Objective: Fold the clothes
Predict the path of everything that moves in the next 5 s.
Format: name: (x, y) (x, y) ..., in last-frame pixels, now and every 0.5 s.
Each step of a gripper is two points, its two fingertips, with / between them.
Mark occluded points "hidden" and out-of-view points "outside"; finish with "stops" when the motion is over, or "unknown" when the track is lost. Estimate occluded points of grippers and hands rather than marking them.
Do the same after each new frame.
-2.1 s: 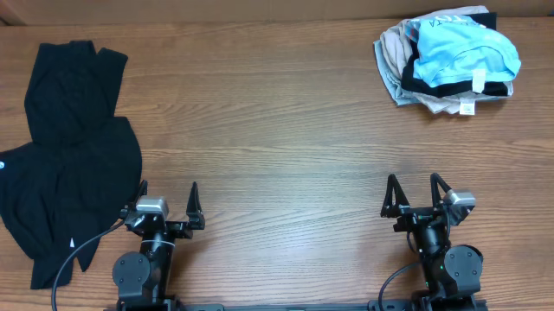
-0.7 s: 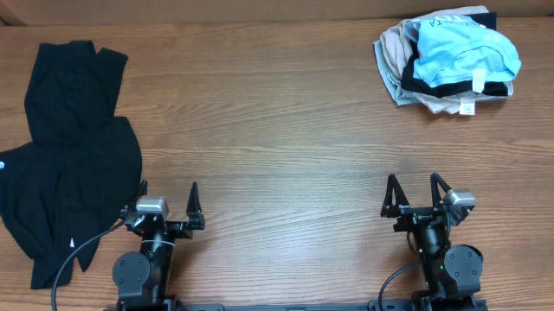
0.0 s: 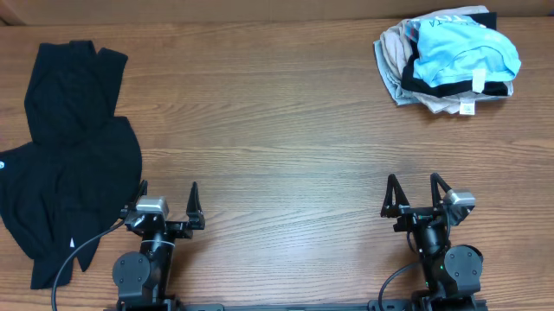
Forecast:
robot's left gripper: (145, 182)/(191, 182) (145, 182)/(191, 182) (145, 182)/(191, 182) (145, 181)/(191, 181) (124, 187)/(179, 188) (119, 180)/(175, 180) (138, 172)/(186, 169) (161, 183)/(201, 176) (165, 175)/(204, 167) (139, 165)/(180, 156) (114, 165)/(155, 153)
robot's right gripper: (391, 177)/(432, 176) (393, 176)/(434, 176) (395, 174)/(436, 174) (391, 174)/(434, 167) (391, 178)/(435, 164) (385, 163)/(430, 144) (357, 131)/(395, 118) (333, 137)/(361, 126) (322, 137)/(348, 124) (303, 138)/(333, 129) (308, 139)/(337, 135)

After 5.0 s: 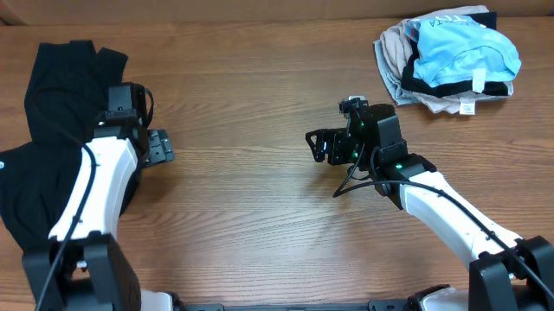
black shirt: (69, 161) (69, 161) (69, 161) (71, 160) (106, 150) (163, 143) (213, 145) stops
robot's left gripper: (114, 165)/(155, 153) (105, 175)/(140, 161) (127, 181)/(139, 177) (140, 169)/(140, 169) (197, 142)/(197, 142) (295, 134)/(297, 134) (277, 103)/(312, 113) (159, 85)/(198, 77) (129, 94)/(170, 83) (126, 98)/(167, 87) (127, 99)/(168, 88)
robot's right gripper: (308, 139)/(337, 135) (310, 137)/(340, 134) (311, 137)/(341, 134) (313, 137)/(339, 135) (321, 136)/(345, 133) (382, 127)/(410, 127) (382, 137)/(409, 138) (296, 148)/(315, 146) (259, 183)/(274, 182) (275, 187)/(291, 191) (272, 174)/(290, 177)

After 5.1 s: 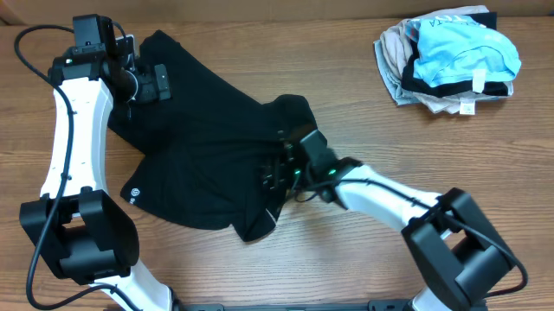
black shirt: (213, 145) (214, 145) (215, 145) (215, 145) (215, 145) (215, 145) (215, 145) (215, 145) (231, 145) (261, 142) (280, 140)
robot's left gripper: (127, 100)/(168, 88) (126, 101)/(168, 89) (127, 103)/(168, 91) (127, 104)/(168, 93) (127, 105)/(168, 94) (127, 106)/(169, 94) (128, 107)/(169, 97) (138, 124)/(177, 114) (139, 125)/(177, 114) (136, 107)/(173, 99) (147, 99)/(175, 95)
robot's right gripper: (257, 175)/(280, 176) (243, 197)/(268, 187) (287, 177)/(318, 171) (285, 141)/(321, 138) (285, 145)/(318, 142) (315, 145)/(343, 148) (347, 130)/(379, 137) (302, 144)/(315, 144) (329, 150)/(329, 150) (386, 126)/(401, 131) (350, 112)/(370, 114)

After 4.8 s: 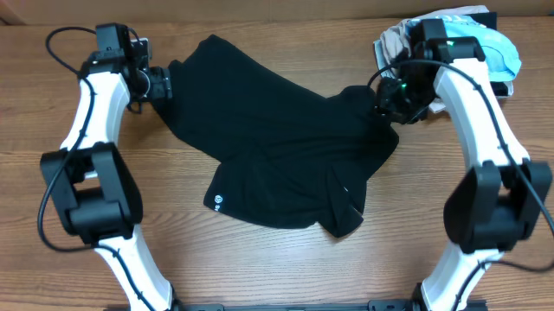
black shirt: (280, 140) (279, 139) (276, 140) (270, 147) (266, 152) (268, 151) (269, 150) (269, 150) (269, 150) (267, 147) (265, 143)
robot's left gripper: (142, 92)/(170, 87) (153, 98)/(169, 94) (145, 129)/(145, 129) (121, 139)/(121, 139) (130, 72)/(145, 67) (131, 107)/(167, 96) (97, 128)/(129, 110) (96, 128)/(130, 110) (95, 129)/(130, 110) (95, 129)/(129, 111) (102, 137)/(135, 122)
robot's right gripper: (367, 115)/(384, 119) (346, 113)/(367, 114) (342, 117)/(362, 118) (322, 132)/(342, 131) (318, 141)/(339, 140) (312, 145)/(333, 143) (262, 209)/(286, 197) (259, 235)/(288, 219) (263, 224)/(272, 218) (276, 219)/(276, 219) (323, 180)/(323, 180)

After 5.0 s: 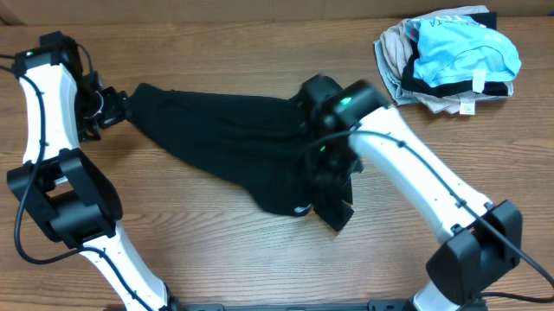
black shirt: (265, 143) (273, 122) (274, 119) (274, 119) (274, 120) (253, 115) (246, 115) (251, 158) (252, 179) stops
robot's left gripper: (102, 137)/(135, 122) (139, 124)/(171, 115) (162, 108)/(192, 103) (179, 121)/(201, 117) (189, 128)/(189, 128) (145, 99)/(145, 99) (126, 78)/(126, 78) (123, 127)/(123, 127) (154, 140)/(154, 140) (144, 145)/(179, 138) (128, 150)/(164, 141)
robot's right gripper: (323, 180)/(323, 180) (351, 93)/(351, 93) (350, 95)/(351, 95) (350, 95)/(351, 95) (351, 97)/(351, 97) (353, 115)/(354, 115) (379, 125)/(379, 125) (397, 163)/(397, 163) (365, 146)/(366, 146) (349, 141)/(363, 143) (341, 153)/(358, 154)

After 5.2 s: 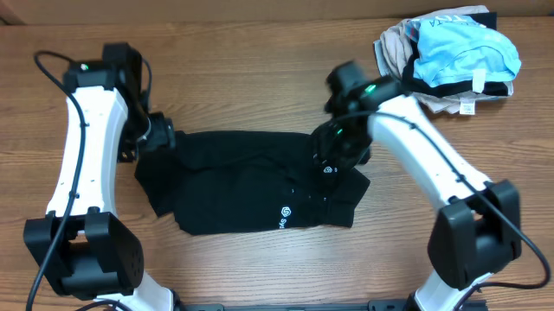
black shirt: (251, 180) (251, 180) (251, 180) (255, 177) (263, 171) (270, 166) stops
robot's left gripper: (132, 161)/(168, 152) (136, 167)/(171, 157) (136, 166)/(171, 156) (141, 163)/(173, 154) (177, 143)/(208, 143) (203, 126)/(234, 133) (203, 138)/(233, 146) (212, 138)/(241, 150) (200, 131)/(229, 141) (188, 147)/(217, 153) (162, 148)/(183, 148)
robot's right gripper: (315, 164)/(340, 165) (315, 185)/(337, 189) (319, 174)/(326, 175) (332, 135)/(332, 135) (333, 84)/(333, 84) (335, 83)/(335, 83) (343, 81)/(343, 81) stops

